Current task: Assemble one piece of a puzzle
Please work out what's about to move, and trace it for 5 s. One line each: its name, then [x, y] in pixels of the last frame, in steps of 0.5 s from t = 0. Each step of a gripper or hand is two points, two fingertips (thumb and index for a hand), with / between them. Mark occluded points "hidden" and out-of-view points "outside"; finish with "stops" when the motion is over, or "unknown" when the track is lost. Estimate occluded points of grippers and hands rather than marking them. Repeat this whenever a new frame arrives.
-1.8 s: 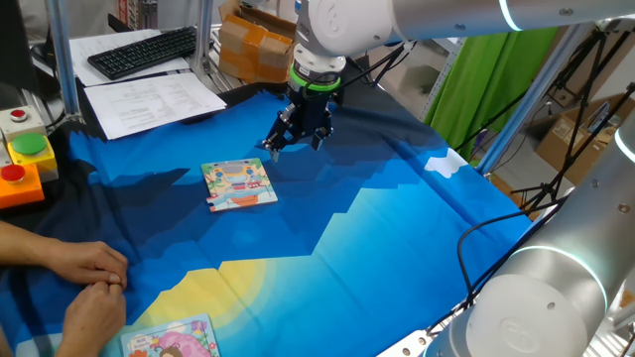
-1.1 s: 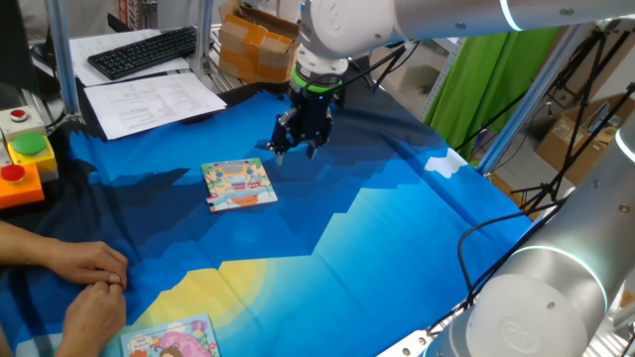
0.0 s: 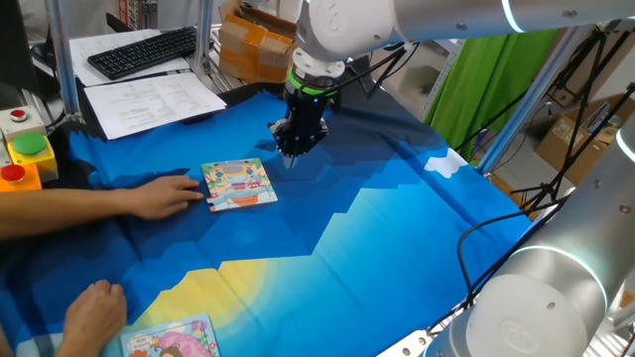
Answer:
small puzzle piece: [216, 204] [222, 205] [234, 205] stops
hand on the left: [188, 205]/[203, 195] [194, 205]/[211, 197] [205, 204]/[223, 198] [210, 202]/[223, 195] [114, 259]/[146, 256] [82, 276]/[112, 279] [72, 280]/[94, 288] stops
hand on the right: [90, 288]/[103, 281] [90, 288]/[103, 281] [90, 288]/[103, 281] [90, 288]/[104, 281] [82, 280]/[106, 264] [63, 275]/[89, 255] [41, 271]/[66, 248] stops
gripper: [287, 165]/[287, 165] [279, 169]/[279, 169] [263, 172]/[263, 172] [252, 170]/[252, 170] [246, 173]/[246, 173] [238, 184]/[238, 184] [236, 186]/[243, 185] [228, 188]/[252, 182] [227, 188]/[251, 181] [228, 189]/[251, 181] [224, 194]/[247, 186]

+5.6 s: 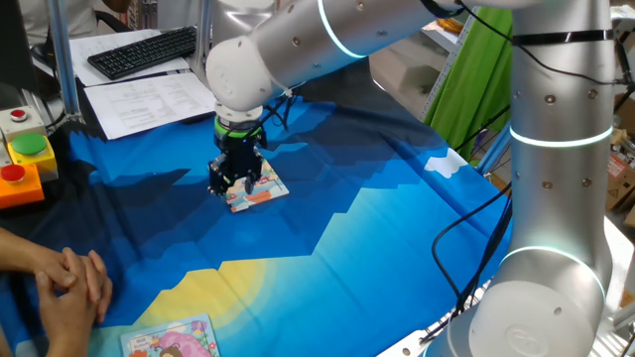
gripper: [225, 203]/[247, 194] [226, 207]/[248, 198] [228, 210]/[250, 201] [228, 210]/[250, 202] [231, 210]/[246, 204] [231, 210]/[246, 204] [231, 210]/[246, 204] [232, 209]/[245, 204] [242, 195]/[255, 190] [252, 185]/[264, 180] [261, 183]/[273, 178]

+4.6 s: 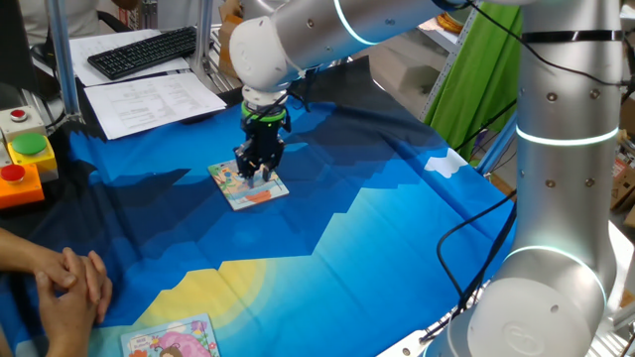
gripper: [252, 185]/[264, 180] [261, 183]/[273, 178] [265, 184]/[277, 180] [268, 189]/[280, 184] stops

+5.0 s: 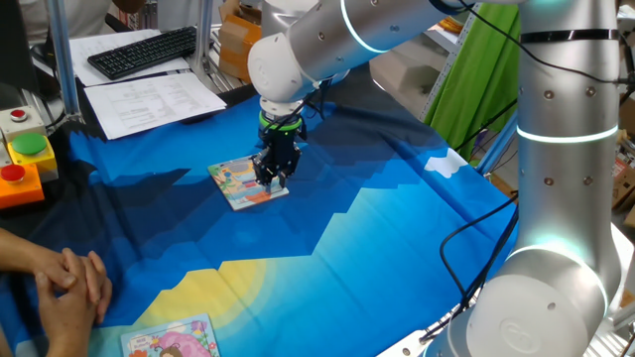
hand on the left: [74, 280]/[94, 288] [74, 280]/[94, 289] [74, 281]/[94, 290] [74, 281]/[94, 290] [74, 281]/[94, 290] [74, 281]/[94, 290] [74, 281]/[94, 290] [74, 281]/[94, 290] [74, 281]/[94, 290] [74, 281]/[94, 290] [76, 281]/[111, 285]
gripper: [268, 192]/[280, 187] [268, 192]/[280, 187] [268, 192]/[280, 187] [267, 192]/[280, 186] [267, 191]/[280, 186] [266, 189]/[279, 185] [270, 188]/[277, 186] [272, 184]/[272, 184] [269, 188]/[269, 188] [267, 182]/[267, 182] [270, 175]/[274, 174]

